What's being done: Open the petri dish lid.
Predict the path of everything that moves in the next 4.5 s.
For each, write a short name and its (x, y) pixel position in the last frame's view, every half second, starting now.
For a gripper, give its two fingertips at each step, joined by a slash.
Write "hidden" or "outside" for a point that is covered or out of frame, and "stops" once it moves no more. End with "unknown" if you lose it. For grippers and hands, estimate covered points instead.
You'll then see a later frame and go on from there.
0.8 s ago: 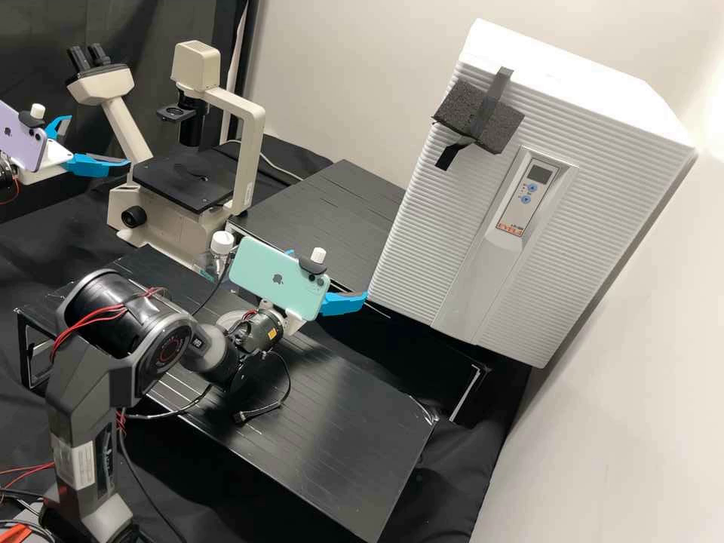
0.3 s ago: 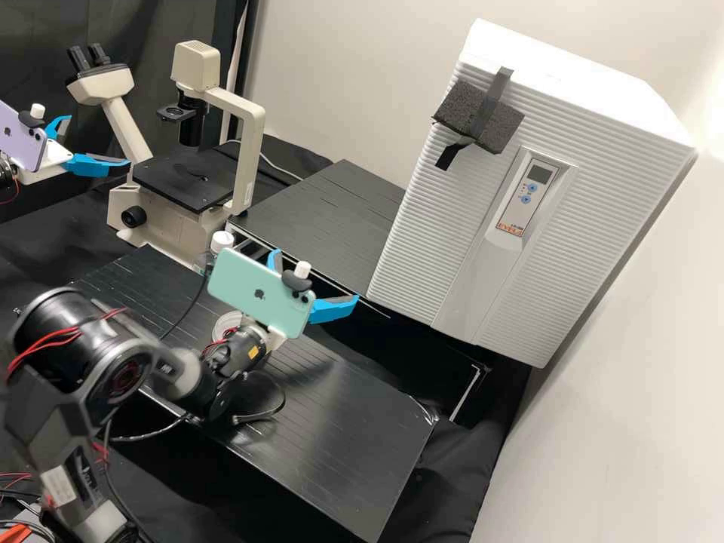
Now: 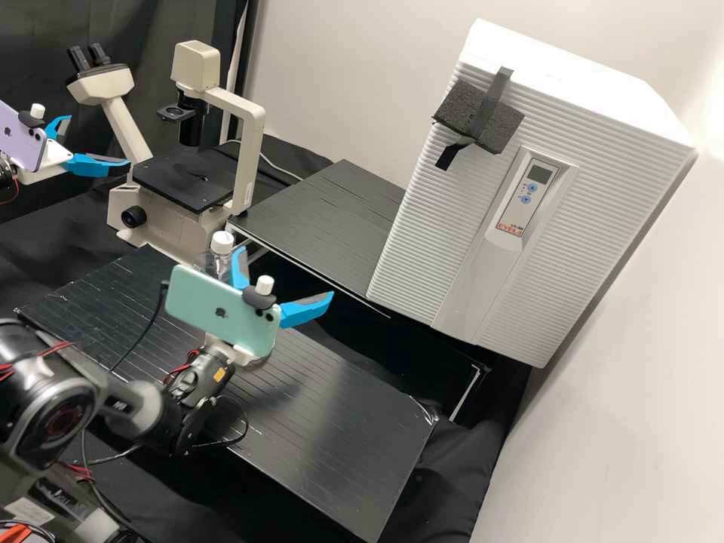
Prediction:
clear petri dish lid: (244, 333) (244, 333) (244, 333) (244, 333) (244, 333) (244, 333) (244, 333) (264, 326) (302, 351) (326, 377)
robot's right gripper: (323, 302)/(239, 258) (286, 308)/(195, 276) (285, 332)/(196, 299) (292, 345)/(206, 309) (288, 342)/(219, 314) (286, 342)/(218, 314) (286, 340)/(218, 313) (300, 338)/(230, 309) (337, 372)/(276, 325) (361, 407)/(307, 353)

